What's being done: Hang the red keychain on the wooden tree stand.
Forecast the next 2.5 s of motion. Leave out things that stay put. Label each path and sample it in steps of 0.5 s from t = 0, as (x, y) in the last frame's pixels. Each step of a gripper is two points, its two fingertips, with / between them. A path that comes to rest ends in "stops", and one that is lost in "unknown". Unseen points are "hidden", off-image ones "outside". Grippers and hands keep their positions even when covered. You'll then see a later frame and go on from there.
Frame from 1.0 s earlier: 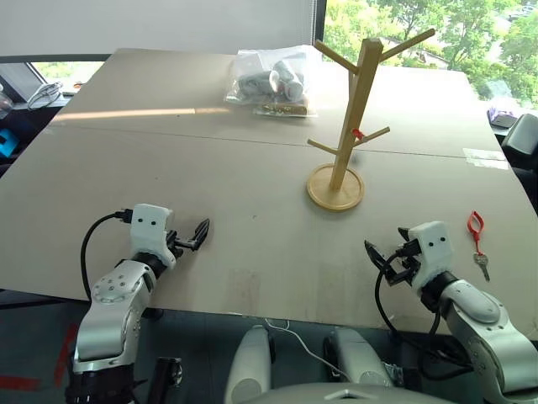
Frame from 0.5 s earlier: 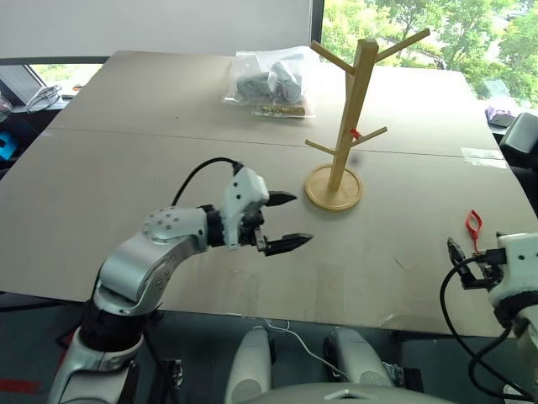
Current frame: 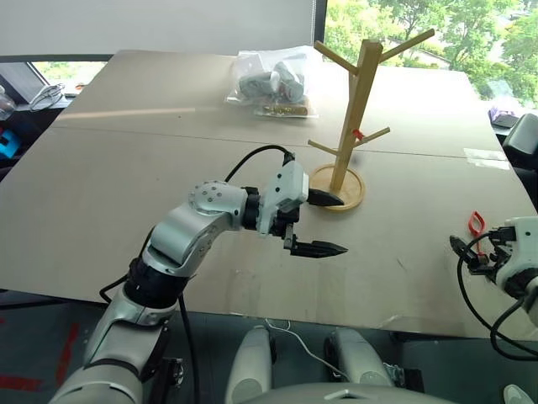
key with red loop: (478, 244) (480, 244) (422, 211) (387, 186) (382, 165) (374, 157)
left gripper: (348, 250)/(345, 204) (345, 252)/(341, 205) (331, 234)/(322, 190) (304, 198)/(286, 163) (302, 191)/(280, 157) (309, 183)/(288, 147)
right gripper: (451, 237)/(496, 231) (459, 236)/(483, 237) (419, 215)/(432, 212) (383, 182)/(389, 177) (379, 170)/(386, 164) (382, 156)/(389, 149)

